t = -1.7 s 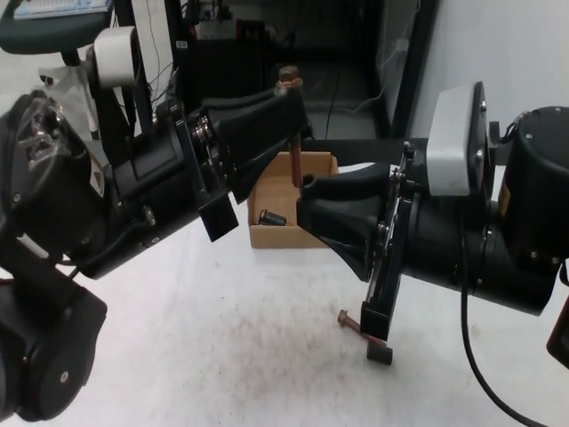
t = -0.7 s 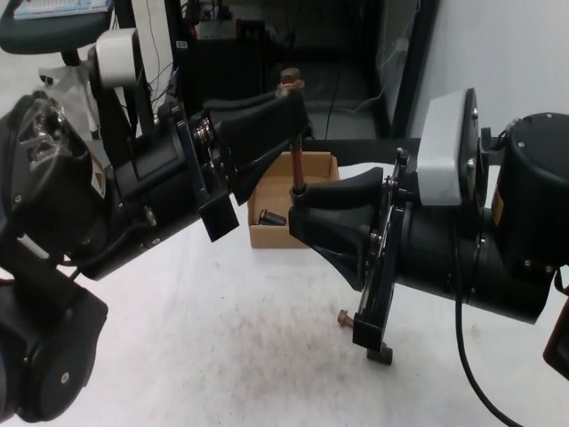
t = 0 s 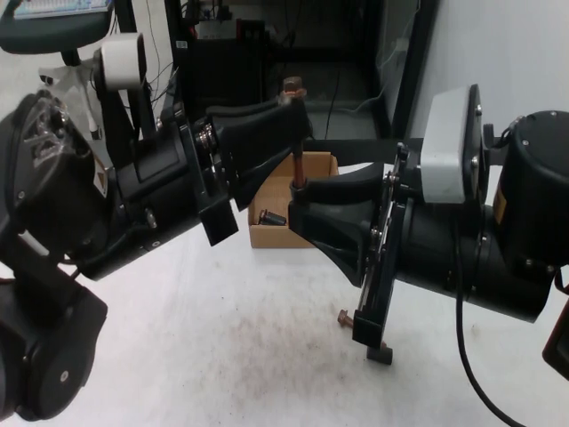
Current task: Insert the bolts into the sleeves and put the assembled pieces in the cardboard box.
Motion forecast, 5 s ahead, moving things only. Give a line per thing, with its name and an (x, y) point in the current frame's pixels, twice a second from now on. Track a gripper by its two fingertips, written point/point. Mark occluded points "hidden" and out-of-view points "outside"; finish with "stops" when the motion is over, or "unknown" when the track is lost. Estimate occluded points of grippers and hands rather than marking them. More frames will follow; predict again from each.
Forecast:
copper-colored bolt: (297, 138) (309, 171) (315, 187) (325, 180) (346, 86) (320, 144) (301, 193) (298, 206) stops
black sleeve: (300, 196) hidden (315, 178) (325, 168) (345, 73) (319, 134) (300, 185) (297, 200) stops
left gripper: (307, 117)/(290, 108) (315, 155)/(299, 140) (295, 138)/(278, 123) (201, 14)/(189, 8) (192, 254)/(186, 243) (186, 294)/(178, 283) (183, 319)/(174, 309) (187, 322)/(180, 311) (195, 322)/(189, 311) (205, 319)/(198, 308) (215, 315)/(208, 304)
right gripper: (290, 215)/(301, 189) (299, 204)/(310, 178) (302, 196)/(314, 171) (313, 174)/(324, 157) (335, 73)/(346, 59) (312, 134)/(322, 124) (295, 164)/(311, 155) (318, 138)/(339, 127) (346, 157)/(367, 144) (350, 251)/(372, 233) (355, 344)/(377, 323)

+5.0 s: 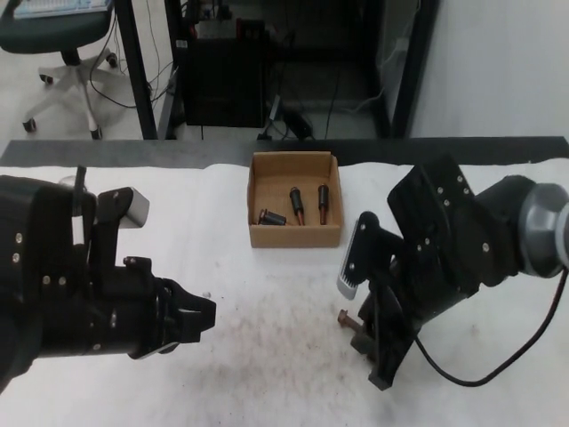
copper-colored bolt: (362, 329) (362, 329) (362, 329) (362, 329) (362, 329) (355, 306) (320, 193) (294, 113) (291, 148) (319, 241) (323, 317)
left gripper: (215, 315)/(208, 304) (215, 315)/(208, 304) (215, 315)/(208, 304) (215, 315)/(208, 304) (215, 315)/(208, 304) (215, 315)/(208, 304) (215, 303)/(208, 293) (220, 259)/(212, 249) (223, 254)/(214, 243) (232, 259)/(223, 249) (231, 261)/(222, 251)
right gripper: (355, 344)/(377, 323) (350, 337)/(371, 318) (345, 330)/(365, 314) (345, 329)/(362, 316) (344, 328)/(359, 317) (337, 304)/(349, 294) (304, 185)/(314, 171) (279, 96)/(289, 80) (275, 137)/(285, 118) (305, 234)/(315, 219) (312, 308)/(323, 300)

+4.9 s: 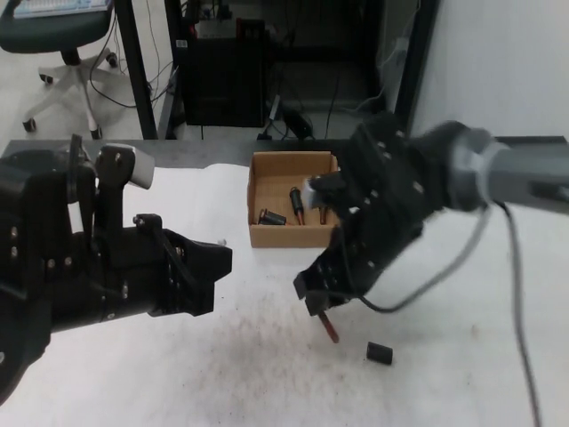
copper-colored bolt: (322, 316) (325, 323) (329, 330) (333, 332) (343, 305) (384, 217) (503, 206) (508, 264) (510, 282) (512, 288) (513, 288)
left gripper: (231, 261)/(222, 251) (231, 261)/(222, 251) (231, 261)/(222, 252) (231, 262)/(222, 252) (235, 262)/(226, 252) (260, 262)/(254, 251) (317, 254)/(324, 242) (366, 338)/(379, 317) (376, 361)/(388, 337) (377, 361)/(384, 342) (362, 346)/(366, 331)
right gripper: (311, 307)/(322, 299) (315, 314)/(326, 307) (319, 322)/(329, 315) (323, 325)/(333, 318) (331, 300)/(341, 292) (371, 206)/(382, 196) (486, 189)/(497, 174) (491, 248)/(502, 233) (493, 266)/(503, 249) (494, 271)/(505, 254) (495, 271)/(506, 254)

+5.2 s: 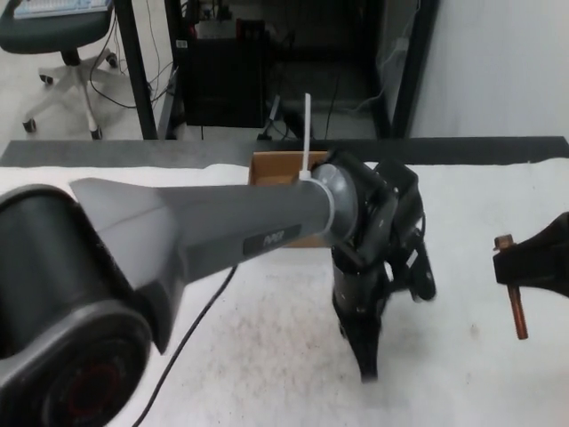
copper-colored bolt: (513, 286) (528, 133) (426, 78) (281, 86) (251, 96) (249, 132) (248, 93) (240, 109) (243, 122) (236, 143) (230, 164)
black sleeve: hidden (261, 94) (253, 157) (255, 216) (250, 205) (252, 197) (251, 165) (240, 129) (243, 139) (237, 149) (232, 159)
left gripper: (351, 336)/(355, 322) (297, 169)/(286, 154) (265, 168)/(249, 150) (266, 230)/(252, 210) (260, 218)/(245, 197) (262, 209)/(246, 189) (263, 173)/(244, 157) (252, 139)/(231, 117) (255, 149)/(236, 128) (250, 156)/(230, 138) (244, 162)/(225, 147)
right gripper: (495, 270)/(507, 253) (516, 115)/(529, 97) (415, 60)/(429, 43) (270, 71)/(281, 52) (237, 82)/(250, 60) (235, 117)/(247, 93) (234, 77)/(247, 55) (225, 93)/(238, 70) (229, 108)/(242, 83) (237, 97)/(249, 76) (246, 86)/(255, 68)

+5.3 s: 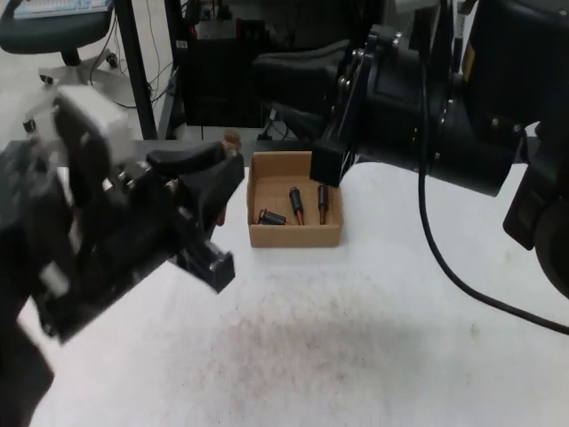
copper-colored bolt: (226, 177) (262, 169) (291, 165) (286, 181) (278, 198) (276, 197) (280, 199) stops
black sleeve: (229, 165) (266, 158) (295, 155) (290, 172) (278, 196) (277, 196) (281, 198) stops
left gripper: (241, 166)/(222, 153) (273, 161)/(260, 150) (298, 159)/(290, 150) (298, 170)/(286, 161) (290, 174)/(268, 163) (230, 206)/(211, 196) (167, 288)/(154, 277) (118, 356)/(109, 346) (120, 373)/(111, 363) (121, 385)/(112, 375) (121, 396)/(113, 386)
right gripper: (251, 79)/(260, 64) (351, 117)/(359, 104) (432, 150)/(440, 138) (433, 160)/(441, 147) (437, 168)/(445, 154) (458, 216)/(466, 203) (493, 311)/(502, 299) (522, 386)/(531, 375) (523, 385)/(531, 375) (524, 393)/(537, 379) (525, 407)/(545, 386)

